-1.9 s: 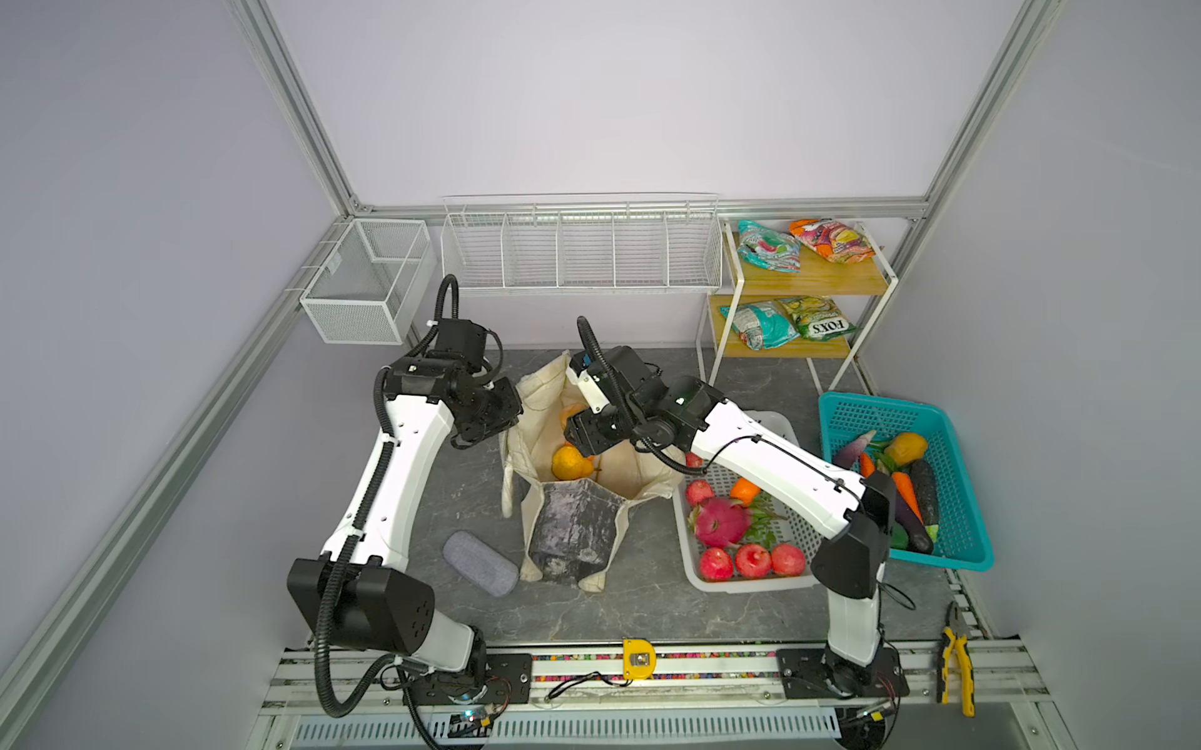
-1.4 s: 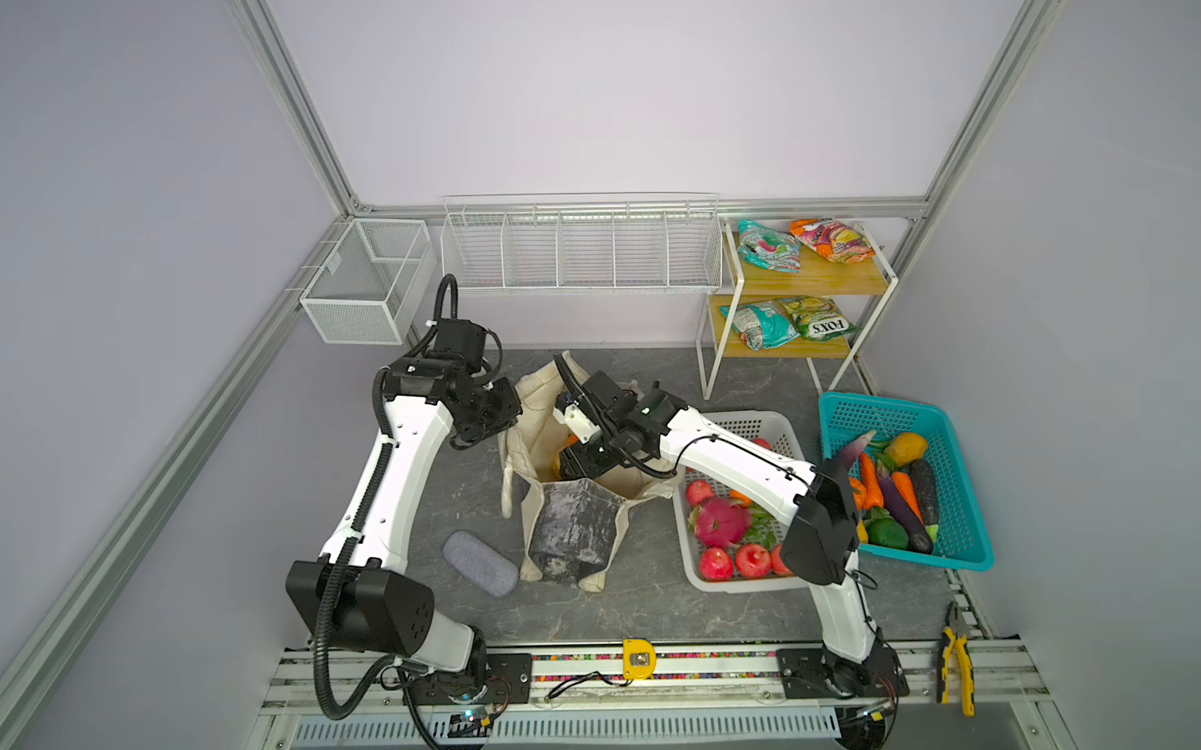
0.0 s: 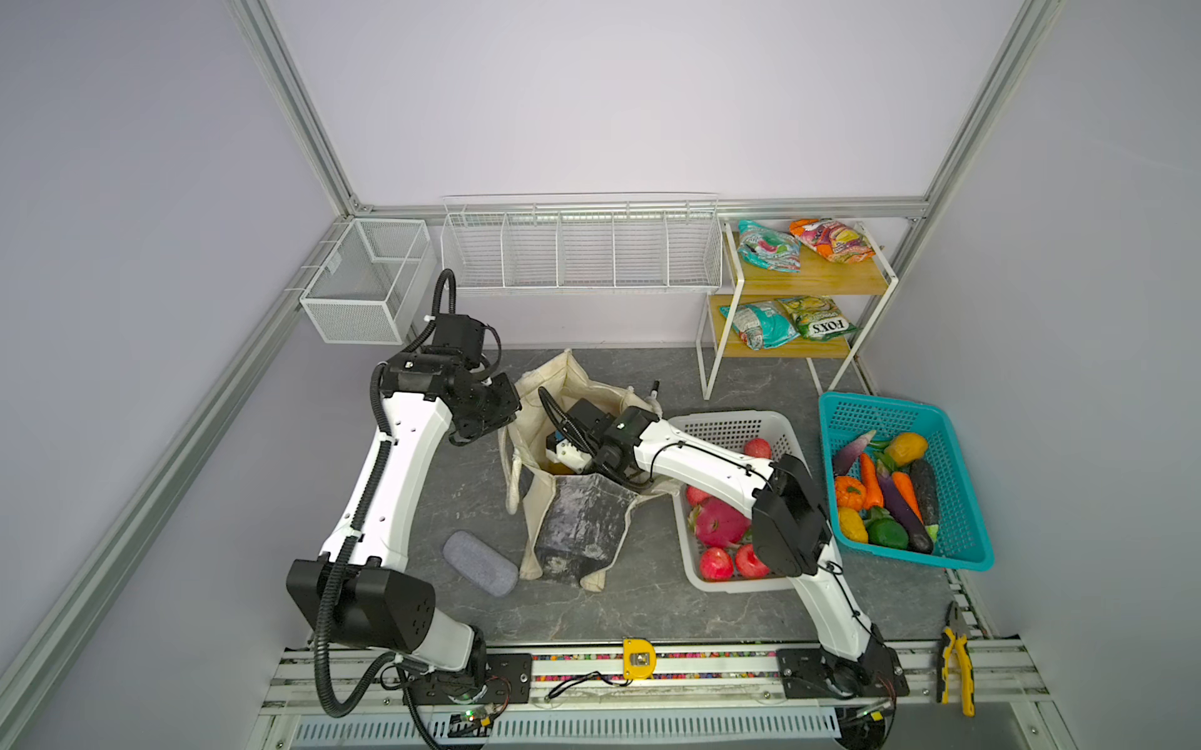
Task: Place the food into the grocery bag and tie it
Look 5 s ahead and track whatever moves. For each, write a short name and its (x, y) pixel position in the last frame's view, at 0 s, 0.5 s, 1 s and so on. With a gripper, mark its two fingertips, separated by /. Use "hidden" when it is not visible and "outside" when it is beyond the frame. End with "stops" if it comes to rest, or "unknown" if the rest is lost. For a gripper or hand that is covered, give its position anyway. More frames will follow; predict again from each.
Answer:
robot's right gripper: (565, 516)/(591, 494) (566, 516)/(594, 490) (565, 504)/(593, 478) (584, 431)/(617, 407) (697, 367)/(740, 368) (831, 386)/(869, 416) (883, 429)/(911, 468) (861, 457)/(890, 495) (851, 462)/(876, 502) (841, 471)/(866, 509) (836, 472)/(860, 508)

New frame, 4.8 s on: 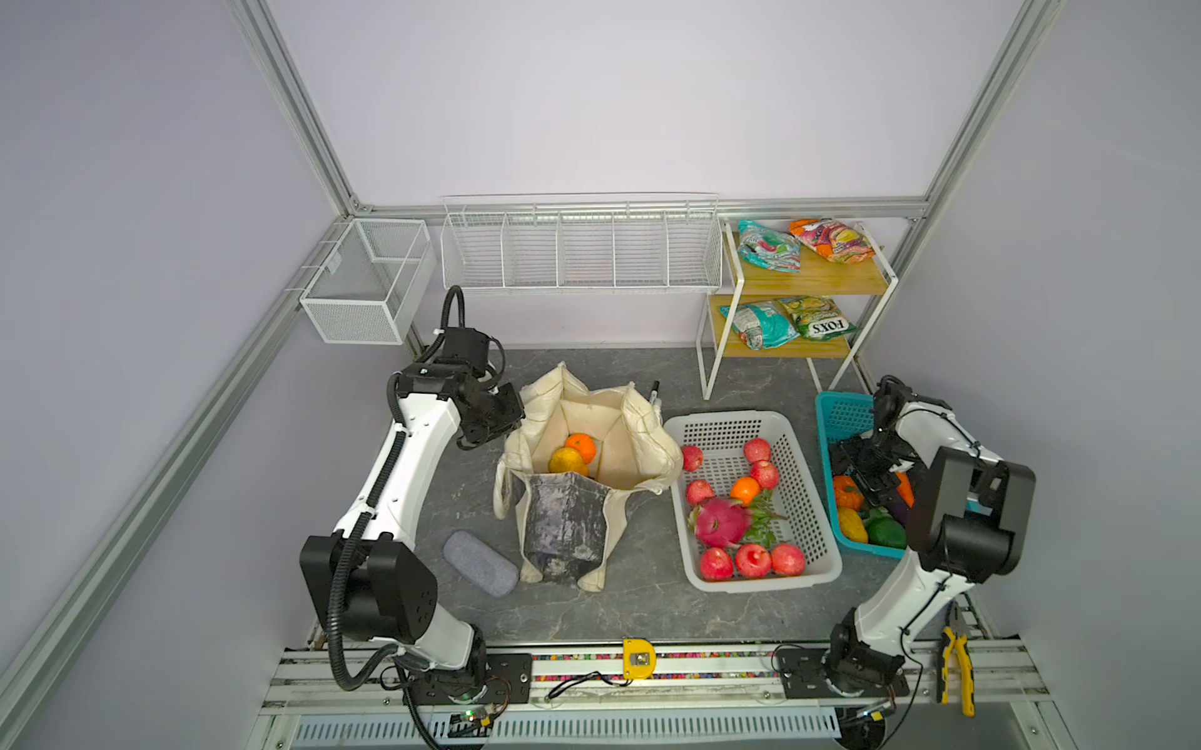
small orange pumpkin: (848, 493) (848, 491) (848, 491) (850, 489) (860, 451) (780, 414) (625, 402) (574, 431) (570, 460) (570, 471) hidden
robot's right gripper: (834, 470)/(861, 510) (840, 476)/(860, 506) (840, 478)/(859, 505) (846, 479)/(861, 502) (867, 438)/(880, 463) (801, 396)/(816, 422) (591, 384)/(613, 397) (567, 422)/(591, 426) (558, 467)/(581, 461) (566, 484)/(589, 474) (563, 485)/(595, 470)

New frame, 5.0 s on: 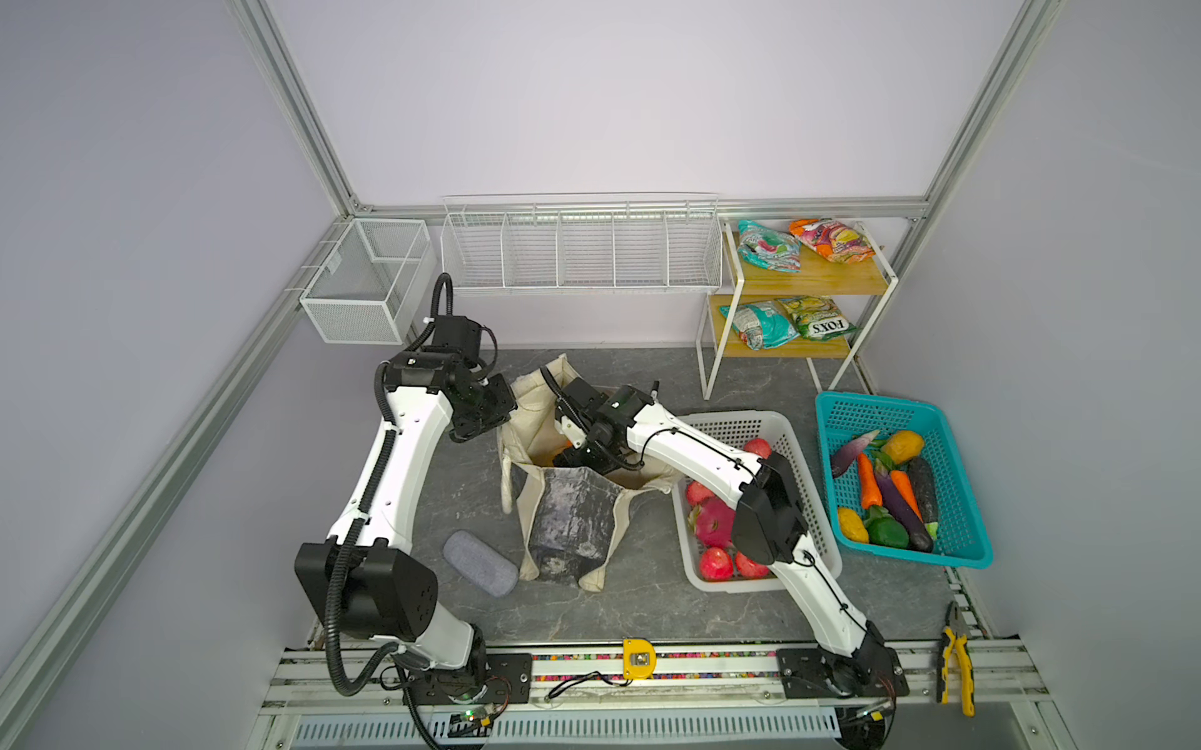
robot's right gripper: (563, 485)/(595, 470) (560, 471)/(595, 453) (558, 447)/(594, 429) (569, 404)/(607, 386) (630, 355)/(674, 343) (754, 299)/(800, 314) (848, 259)/(872, 298) (855, 229)/(859, 268) (856, 229)/(856, 262) (853, 246)/(854, 277) (855, 246)/(854, 274)

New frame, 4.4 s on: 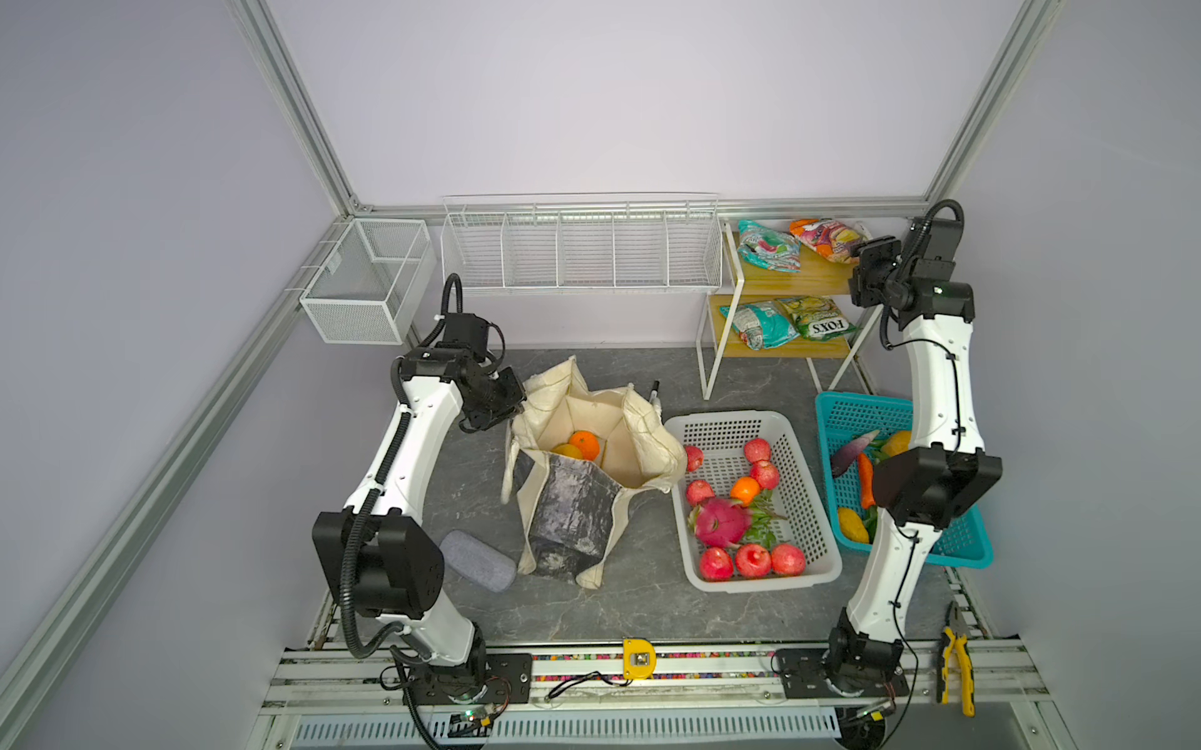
orange snack packet: (831, 240) (831, 240) (831, 240) (831, 240) (831, 239) (832, 236) (837, 240) (840, 234) (836, 225) (762, 282) (670, 355)
robot's right gripper: (851, 246)/(852, 278) (853, 247)/(853, 276) (858, 244)/(857, 271) (856, 242)/(853, 265) (851, 255)/(850, 258) (853, 252)/(853, 256) (867, 220)/(867, 224) (870, 208)/(870, 212) (877, 187)/(877, 191) (732, 242)/(734, 244) (614, 337)/(616, 338)

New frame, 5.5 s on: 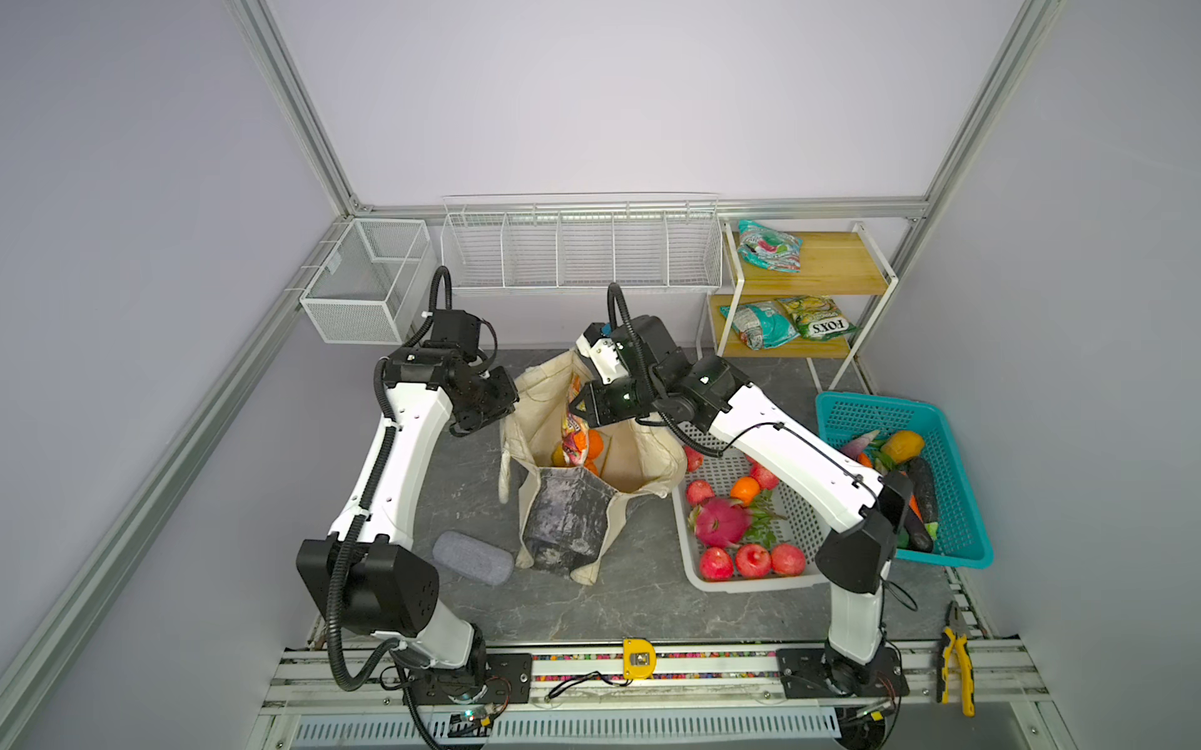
orange snack packet: (578, 427) (579, 438) (579, 448) (582, 456) (587, 460) stops
robot's right gripper: (571, 408)/(574, 407) (568, 431)/(571, 431) (564, 446)/(567, 445) (576, 445)/(584, 441) (575, 448)/(597, 439) (576, 426)/(608, 411) (620, 340)/(657, 330) (738, 256)/(774, 266) (817, 223)/(838, 250) (819, 230)/(833, 259) (806, 232)/(819, 263)

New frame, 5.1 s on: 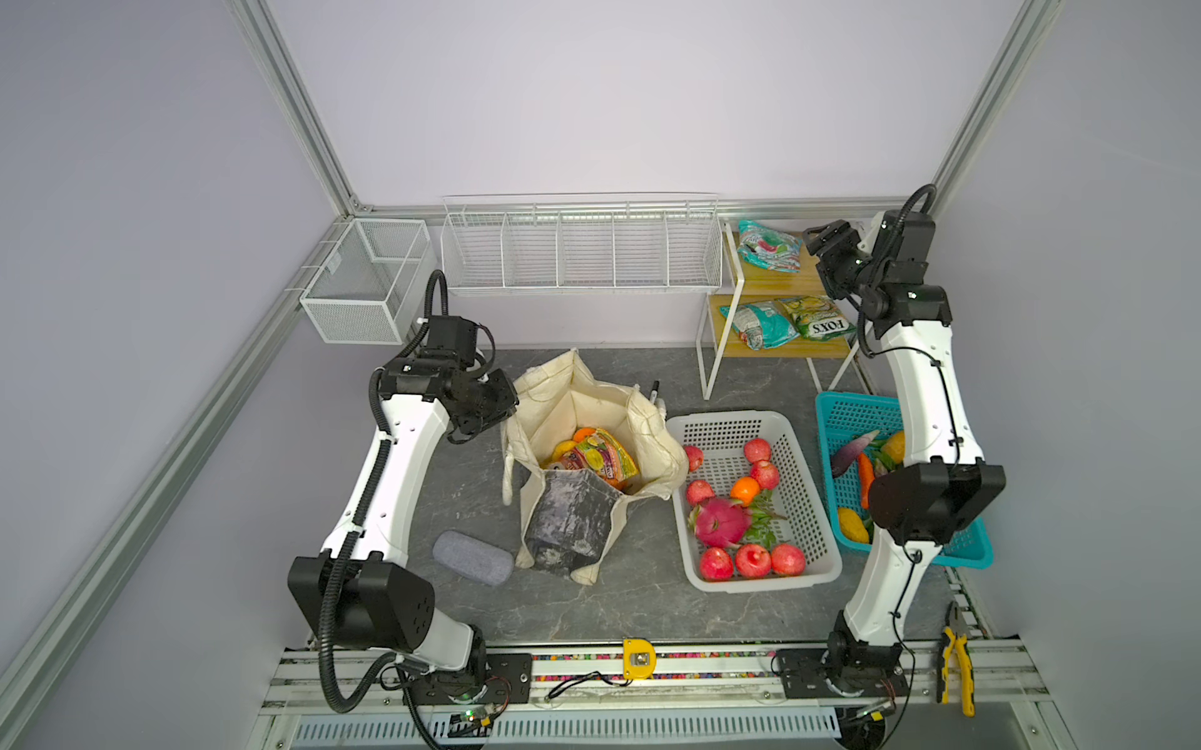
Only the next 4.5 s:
teal snack packet: (769, 246) (769, 246) (770, 246) (771, 246) (797, 239) (808, 201) (689, 279) (611, 358) (580, 411) (584, 411)
robot's right gripper: (805, 232)/(818, 262) (794, 245)/(804, 274) (790, 251)/(796, 271) (789, 254)/(789, 256) (808, 231)/(809, 233) (828, 176)/(829, 177) (691, 269)/(692, 269) (610, 354)/(612, 353) (581, 403)/(583, 402) (586, 405)/(588, 404)

